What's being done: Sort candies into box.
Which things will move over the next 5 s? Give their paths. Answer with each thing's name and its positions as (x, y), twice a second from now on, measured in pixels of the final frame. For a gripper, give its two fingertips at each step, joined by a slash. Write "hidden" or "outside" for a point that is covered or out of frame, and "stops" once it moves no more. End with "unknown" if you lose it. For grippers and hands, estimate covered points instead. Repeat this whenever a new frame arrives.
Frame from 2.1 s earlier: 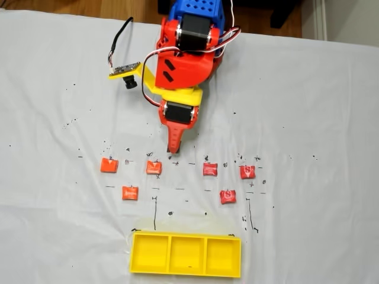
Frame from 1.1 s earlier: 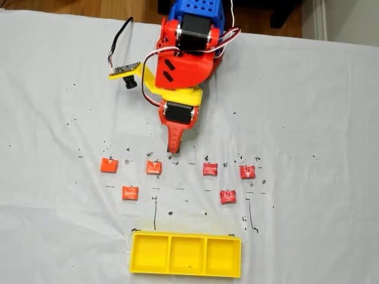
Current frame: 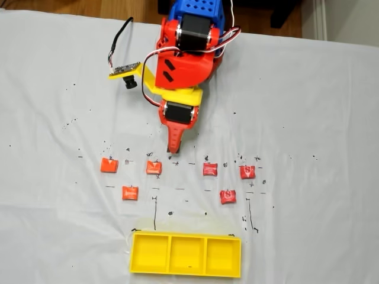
gripper: (188, 149)/(188, 149) (188, 148)/(188, 148) (199, 134)/(199, 134) (222, 135)/(222, 135) (262, 145)/(262, 145) (266, 157)/(239, 162) (276, 164)/(228, 174) (284, 176)/(240, 186) (283, 179)/(241, 190) (279, 179)/(241, 190) (280, 180)/(270, 183)

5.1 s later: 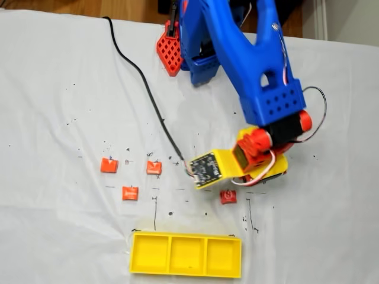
red candy with white logo: hidden (232, 217) (225, 246) (224, 251) (223, 250) stops
gripper: (280, 184)/(269, 187) (265, 222)/(252, 224) (256, 263)/(243, 265) (256, 270)/(243, 271) (256, 269)/(219, 274) (253, 262)/(237, 264) (251, 220)/(251, 220) (255, 211)/(222, 219) (255, 204)/(224, 213) (251, 199)/(218, 208) (254, 202)/(219, 212)

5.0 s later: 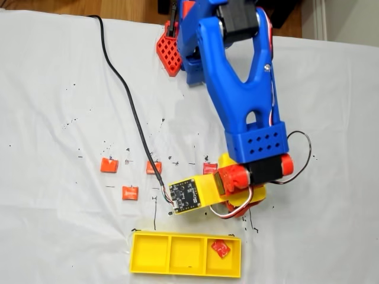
gripper: (254, 202)/(219, 212) (254, 205)/(220, 214) (256, 208)/(247, 211) (242, 233)/(231, 235) (222, 261)/(210, 262) (216, 270)/(205, 270) (215, 268)/(205, 268) (216, 273)/(181, 275) (216, 272)/(182, 274) (214, 233)/(214, 233) (220, 178)/(204, 181)

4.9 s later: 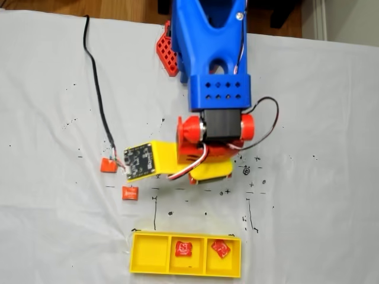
gripper: (218, 183)/(216, 184) (224, 171)/(186, 181) (229, 174)/(191, 184) (233, 177)/(196, 187) (233, 180)/(216, 185) (226, 185)/(216, 187) (191, 223)/(178, 223) (165, 261)/(152, 261) (169, 259)/(158, 260) (168, 267)/(157, 268) (173, 268)/(151, 269)

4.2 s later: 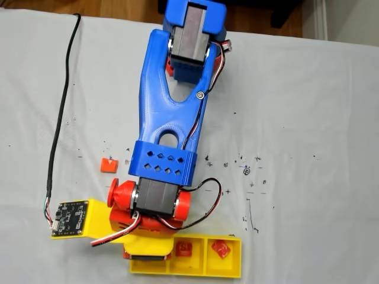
gripper: (169, 263)/(157, 263) (169, 268)/(158, 268) (173, 267)/(133, 268) (173, 264)/(168, 264) (169, 224)/(169, 224) (162, 190)/(162, 190) (161, 170)/(157, 171) (160, 173)/(125, 180) (161, 173)/(124, 181) (165, 175)/(127, 185) (164, 178)/(127, 187)

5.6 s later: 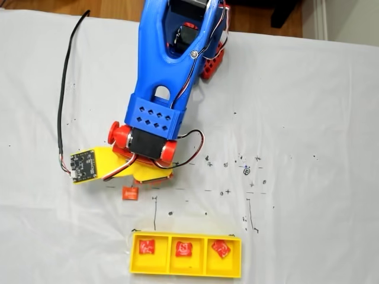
gripper: (165, 181)/(140, 187) (164, 179)/(154, 181) (182, 204)/(169, 205) (219, 234)/(206, 235) (247, 261)/(234, 263) (249, 264)/(237, 266) (249, 268)/(235, 269) (250, 267)/(204, 272) (226, 249)/(225, 249) (174, 215)/(174, 215) (148, 207)/(146, 208)

